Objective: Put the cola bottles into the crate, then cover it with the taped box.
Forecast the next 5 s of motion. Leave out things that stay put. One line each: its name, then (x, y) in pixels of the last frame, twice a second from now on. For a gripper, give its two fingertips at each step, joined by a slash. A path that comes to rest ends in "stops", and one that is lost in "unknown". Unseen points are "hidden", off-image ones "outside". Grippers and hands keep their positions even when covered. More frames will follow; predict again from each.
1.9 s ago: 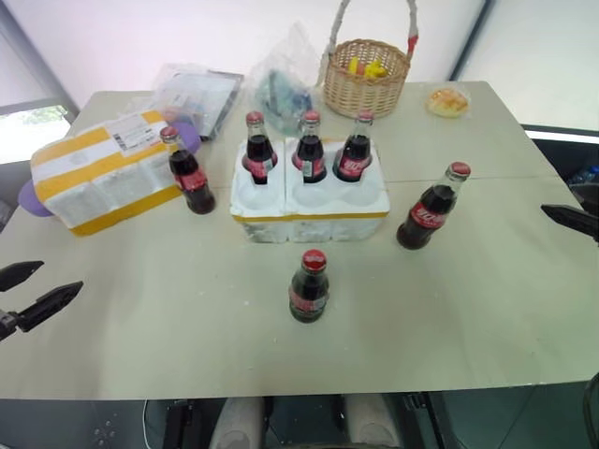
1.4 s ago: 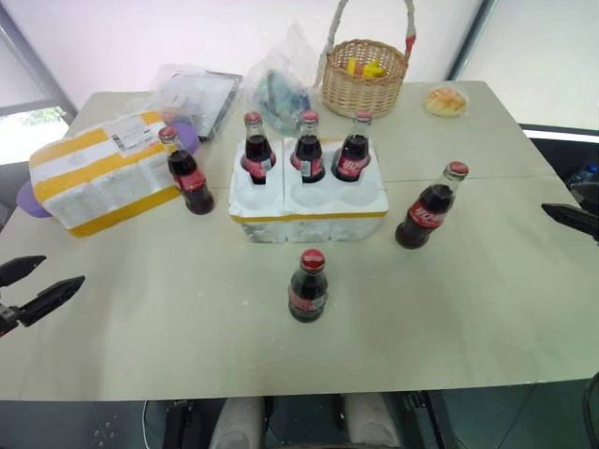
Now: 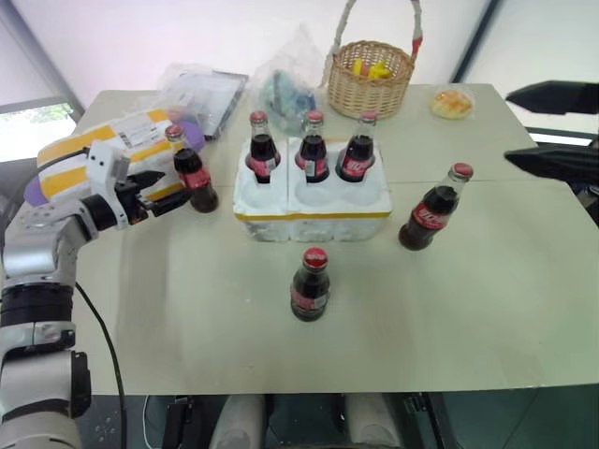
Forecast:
glass cola bottle: (194, 173) (194, 173) (194, 173) (202, 126) (250, 113) (265, 128) (269, 148) (273, 167) (267, 177) stops
left gripper: (166, 173)/(192, 192) (188, 167)/(212, 184) (199, 164)/(221, 177) (217, 126)/(232, 141) (266, 115)/(279, 133) (280, 130)/(292, 150) (283, 150)/(294, 171) (286, 169)/(297, 192) (248, 149)/(256, 185) (223, 171)/(224, 215) (233, 224)/(227, 274)
right gripper: (505, 98)/(504, 154) (451, 116)/(459, 173) (442, 116)/(448, 170) (440, 126)/(443, 177) (446, 131)/(446, 180) (447, 132)/(444, 179) (446, 131)/(442, 178) (445, 131)/(439, 176) (445, 137)/(438, 182) (425, 182)/(420, 230) (376, 247)/(372, 294)

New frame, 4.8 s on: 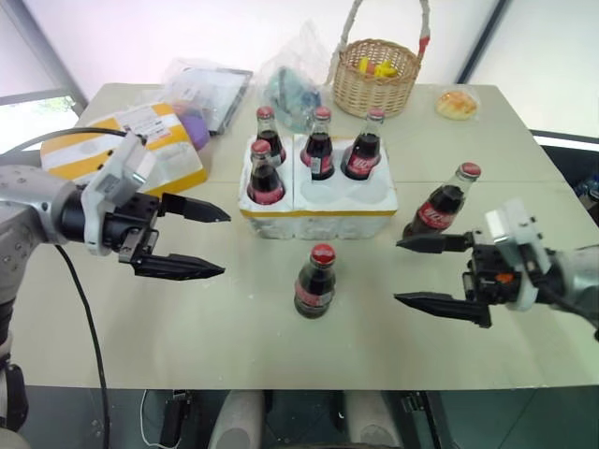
glass cola bottle: (313, 286) (313, 286) (313, 286) (314, 284) (324, 245) (333, 140) (318, 170) (317, 185) (319, 179) stops
left gripper: (231, 219)/(226, 270) (234, 227)/(229, 276) (232, 222)/(230, 272) (232, 220)/(232, 270) (234, 217)/(235, 266) (237, 215)/(242, 263) (237, 211)/(243, 259) (238, 206)/(245, 254) (247, 201)/(251, 248) (253, 199)/(257, 247) (256, 199)/(257, 247)
right gripper: (395, 244)/(393, 296) (351, 252)/(347, 297) (326, 263)/(324, 313) (315, 262)/(305, 311) (319, 235)/(310, 267) (326, 140)/(311, 159) (311, 160)/(297, 185) (312, 161)/(294, 197) (341, 151)/(319, 194) (407, 200)/(383, 236) (462, 227)/(428, 246)

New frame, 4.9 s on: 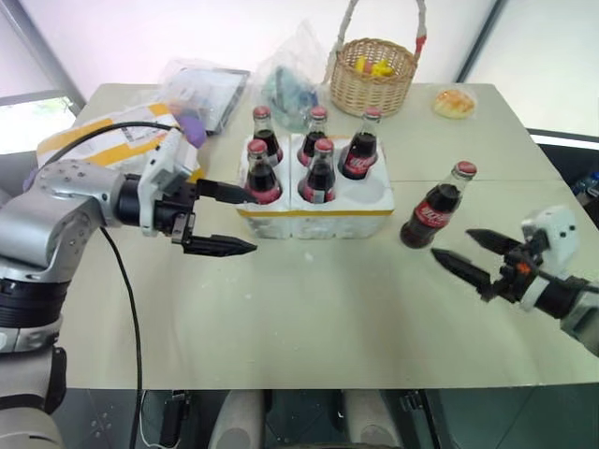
glass cola bottle: (435, 210) (436, 209) (437, 208) (416, 189) (390, 166) (374, 170) (370, 179) stops
left gripper: (256, 199)/(257, 247) (254, 198)/(255, 246) (251, 196)/(253, 246) (248, 196)/(252, 245) (245, 195)/(250, 244) (239, 195)/(246, 243) (226, 195)/(238, 242) (104, 208)/(127, 240) (13, 222)/(31, 239) (37, 195)/(50, 216) (48, 189)/(62, 210)
right gripper: (465, 231)/(431, 250) (451, 213)/(419, 229) (436, 195)/(407, 208) (412, 179)/(385, 195) (382, 160)/(358, 180) (374, 160)/(349, 183) (386, 155)/(357, 186) (426, 125)/(411, 168) (435, 112)/(433, 163) (455, 88)/(452, 139) (480, 68)/(475, 118)

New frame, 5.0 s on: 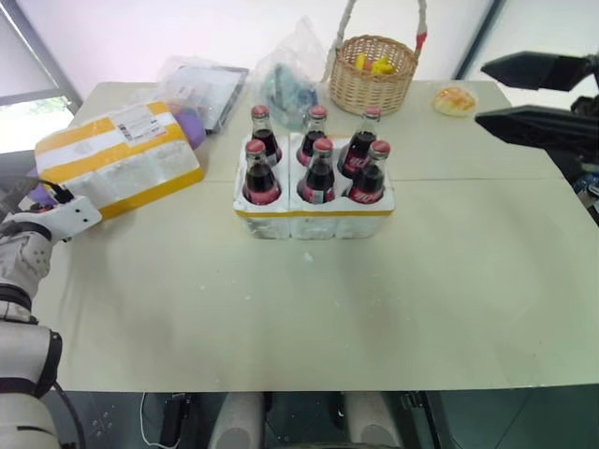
white foam box with yellow tape: (120, 163) (118, 163) (119, 163) (128, 175) (139, 197) (140, 202) (145, 197) (146, 192) (146, 192) (124, 128) (103, 64)
left gripper: (48, 189)/(62, 210) (46, 192)/(56, 205) (45, 195)/(53, 204) (46, 206)/(54, 215) (48, 227)/(54, 237) (42, 226)/(54, 248) (58, 196)/(71, 230) (58, 196)/(70, 219) (59, 205)/(66, 214) (32, 148)/(36, 159) (5, 91)/(6, 103)
right gripper: (480, 68)/(475, 118) (484, 65)/(476, 112) (484, 66)/(474, 110) (477, 77)/(465, 119) (463, 85)/(452, 125) (461, 86)/(450, 126) (468, 93)/(458, 135) (458, 143)/(459, 196) (455, 145)/(454, 199) (446, 147)/(445, 199) (438, 148)/(435, 198)

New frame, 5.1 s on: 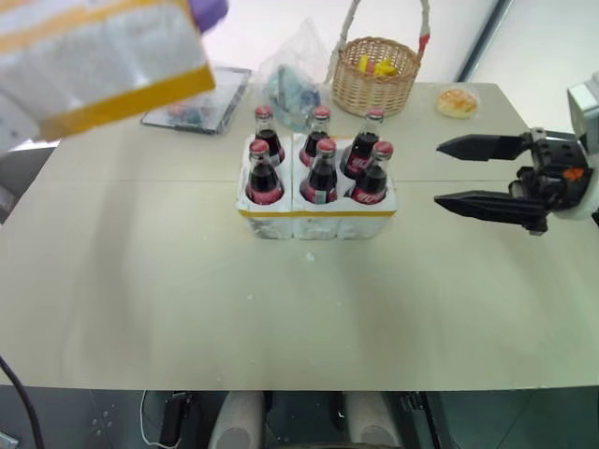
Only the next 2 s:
white foam box with yellow tape: (98, 51) (185, 47) (290, 92) (318, 122) (324, 137)
left gripper: (0, 80)/(0, 92) outside (208, 82)/(208, 95) (215, 77)/(217, 110) (221, 75)/(224, 126)

